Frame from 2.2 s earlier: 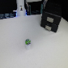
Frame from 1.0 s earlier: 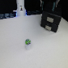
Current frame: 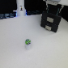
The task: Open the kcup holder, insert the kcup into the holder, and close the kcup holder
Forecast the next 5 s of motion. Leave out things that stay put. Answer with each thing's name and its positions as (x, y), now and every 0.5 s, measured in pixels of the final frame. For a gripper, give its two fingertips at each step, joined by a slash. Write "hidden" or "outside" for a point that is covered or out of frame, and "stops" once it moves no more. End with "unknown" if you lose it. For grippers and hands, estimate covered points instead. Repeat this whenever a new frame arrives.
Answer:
black K-cup holder drawer with grey handle: (52, 17) (52, 17) (52, 17) (52, 17) (52, 17) (52, 17) (52, 17) (51, 18) (51, 20) (50, 22) (50, 24)
robot gripper: (47, 13)/(57, 15) (47, 16)/(56, 19) (47, 19)/(55, 22) (47, 20)/(54, 23) (47, 20)/(54, 23) (47, 20)/(54, 23) (47, 20)/(54, 23) (46, 22)/(53, 24) (46, 24)/(53, 27) (45, 27)/(52, 30) (44, 30)/(52, 34)

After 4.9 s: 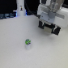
black K-cup holder drawer with grey handle: (50, 24) (49, 26) (49, 27) stops
robot gripper: (44, 29)/(52, 33) (43, 32)/(51, 37) (41, 33)/(50, 39) (39, 33)/(50, 41) (36, 33)/(45, 44) (32, 33)/(38, 46) (30, 34)/(33, 49) (29, 37)/(30, 51) (29, 37)/(31, 51) (30, 37)/(31, 50) (30, 37)/(31, 50)

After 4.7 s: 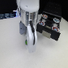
white K-cup with green lid: (28, 44) (28, 44) (28, 45) (28, 45) (29, 44) (33, 37) (39, 29) (45, 21) (49, 16) (50, 17) (51, 18)
robot gripper: (30, 37)/(31, 50) (29, 38)/(30, 50) (29, 40)/(30, 50) (29, 41)/(30, 49) (30, 41)/(30, 47) (32, 33)/(35, 41) (38, 25)/(41, 31) (43, 17)/(48, 21) (47, 12)/(52, 16) (48, 13)/(53, 17) (49, 15)/(54, 18)

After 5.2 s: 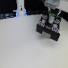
white K-cup with green lid: (52, 18) (51, 18) (50, 20) (50, 21) (49, 23) (49, 23) (49, 23) hidden hidden hidden hidden
black K-cup holder drawer with grey handle: (49, 28) (49, 27) (49, 27) (49, 27) (49, 27) (49, 27) (49, 27) (49, 27) (49, 27) (49, 27) (49, 26)
robot gripper: (50, 15)/(55, 18) (49, 15)/(54, 18) (48, 16)/(53, 20) (48, 19)/(53, 21) (46, 20)/(56, 24) (47, 16)/(58, 21) (46, 16)/(58, 19) (45, 22)/(57, 27) (44, 28)/(56, 35) (43, 32)/(55, 39) (43, 33)/(55, 38)

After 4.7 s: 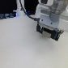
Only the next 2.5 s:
black K-cup holder drawer with grey handle: (49, 27) (50, 26) (50, 24) (51, 21) (51, 18) (52, 17)
robot gripper: (42, 34)/(55, 39) (44, 32)/(56, 37) (46, 31)/(56, 34) (48, 29)/(58, 31) (50, 25)/(60, 25) (51, 22)/(60, 22)

